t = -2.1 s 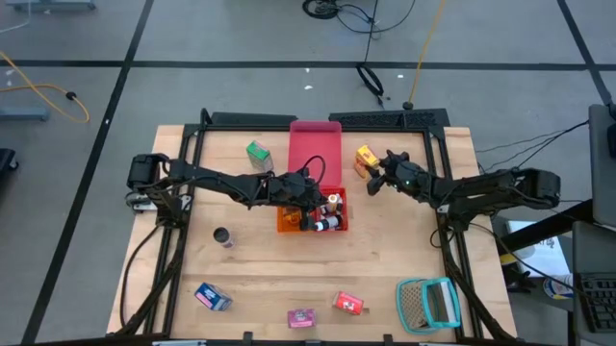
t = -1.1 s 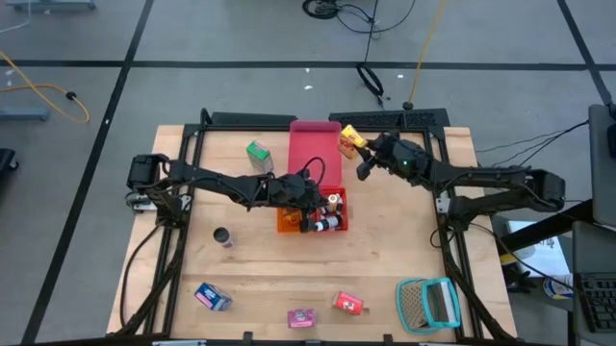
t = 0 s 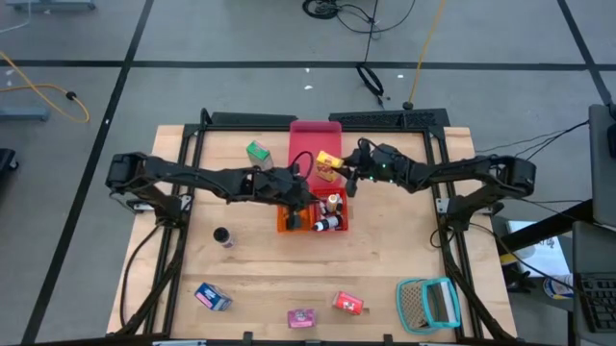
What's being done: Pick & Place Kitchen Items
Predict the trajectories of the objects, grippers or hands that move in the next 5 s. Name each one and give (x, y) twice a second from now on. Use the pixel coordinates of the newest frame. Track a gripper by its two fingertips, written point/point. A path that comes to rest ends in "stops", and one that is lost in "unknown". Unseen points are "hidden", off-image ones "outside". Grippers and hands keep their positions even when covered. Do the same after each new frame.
robot's right gripper: (332, 165)/(334, 161) (332, 175)/(333, 170) (331, 176)/(333, 169) (331, 179)/(334, 168) (336, 181)/(338, 167) (344, 226)/(342, 211) (350, 252)/(347, 238) (347, 275)/(344, 260) (348, 297)/(346, 281) (354, 311)/(354, 297) (353, 311)/(353, 298)

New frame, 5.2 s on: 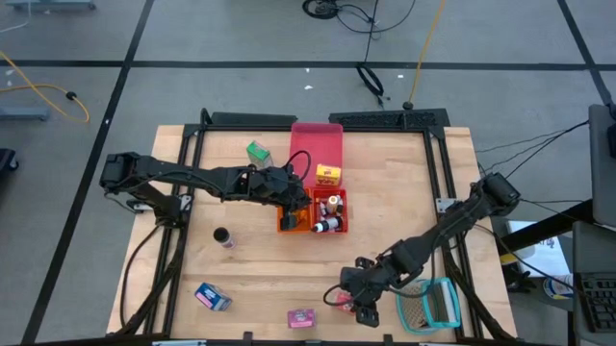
red box: (348, 304) (349, 303) (348, 289) (344, 249) (340, 203) (337, 169) (335, 148) (333, 147) (332, 149) (333, 155) (333, 156)
robot's right gripper: (352, 312)/(352, 298) (351, 306)/(351, 299) (352, 293)/(352, 292) (354, 249)/(354, 249) (349, 203)/(349, 203) (346, 164)/(346, 164) (341, 148)/(341, 148) (336, 146)/(336, 146) (335, 152)/(335, 152) (337, 157)/(337, 157) (336, 158)/(338, 155)

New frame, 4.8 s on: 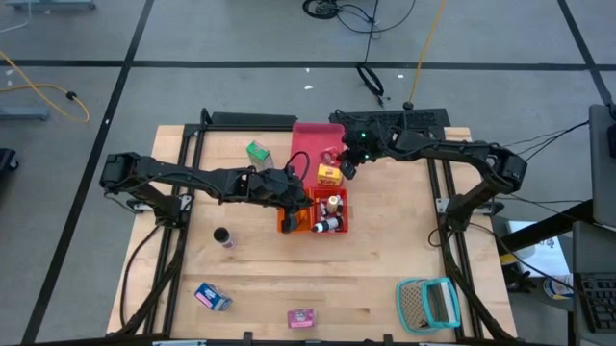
robot's left gripper: (313, 201)/(313, 204) (313, 201)/(313, 204) (303, 181)/(304, 184) (281, 163)/(281, 166) (269, 146)/(270, 160) (264, 145)/(263, 162) (262, 144)/(260, 160) (261, 147)/(260, 163) (264, 158)/(264, 164) (263, 158)/(263, 159) (283, 145)/(283, 146)
robot's right gripper: (337, 158)/(337, 157) (334, 158)/(337, 153) (333, 156)/(337, 150) (339, 149)/(342, 143) (345, 157)/(348, 151) stops

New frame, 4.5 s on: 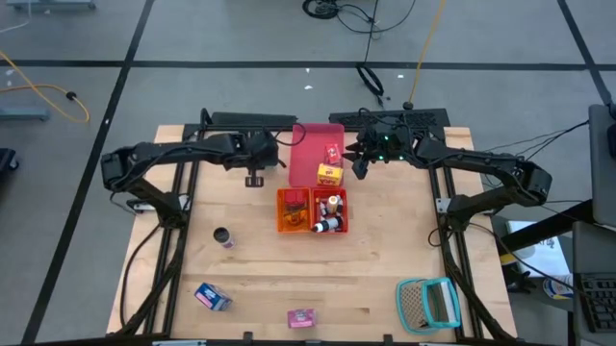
robot's left gripper: (263, 158)/(263, 159) (283, 145)/(283, 146) (299, 161)/(299, 162) (300, 169)/(300, 171) (302, 169)/(303, 177) (298, 165)/(298, 177) (270, 194)/(272, 207) (244, 216)/(249, 229) (233, 225)/(240, 236) (219, 236)/(228, 246) (211, 237)/(225, 248)

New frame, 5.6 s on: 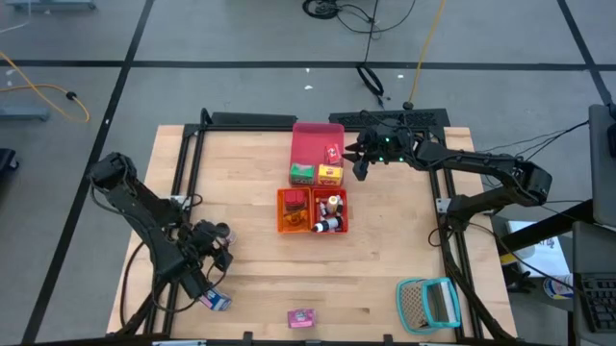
spice jar with black lid: (225, 234) (228, 232) (230, 231) (242, 229) (261, 225) (279, 222) (284, 219) stops
robot's left gripper: (213, 230)/(227, 240) (219, 221)/(232, 230) (224, 219)/(234, 226) (236, 219)/(245, 227) (270, 216)/(277, 228) (286, 213)/(292, 226) (286, 208)/(292, 220) (286, 208)/(292, 222) (285, 208)/(291, 222) (286, 206)/(294, 222) (281, 225)/(284, 245)

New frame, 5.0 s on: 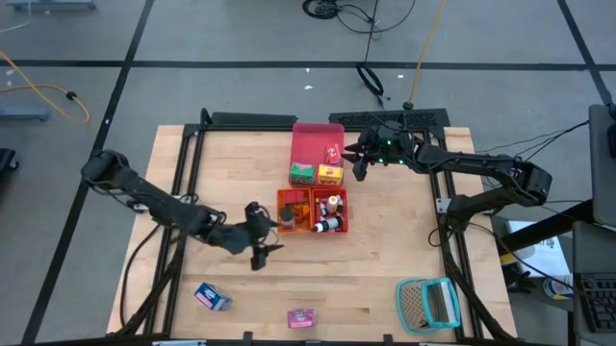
blue box: (213, 297) (213, 297) (213, 297) (213, 297) (213, 297) (213, 297) (213, 297) (214, 298) (220, 289) (229, 273) (239, 257)
robot's left gripper: (281, 225)/(284, 245) (257, 258)/(254, 277) (242, 279)/(239, 294) (243, 284)/(239, 301) (226, 293)/(226, 311) (207, 291)/(215, 306) (196, 283)/(207, 295) (198, 285)/(209, 296) (204, 289)/(204, 289) (211, 280)/(211, 280) (222, 259)/(222, 259)

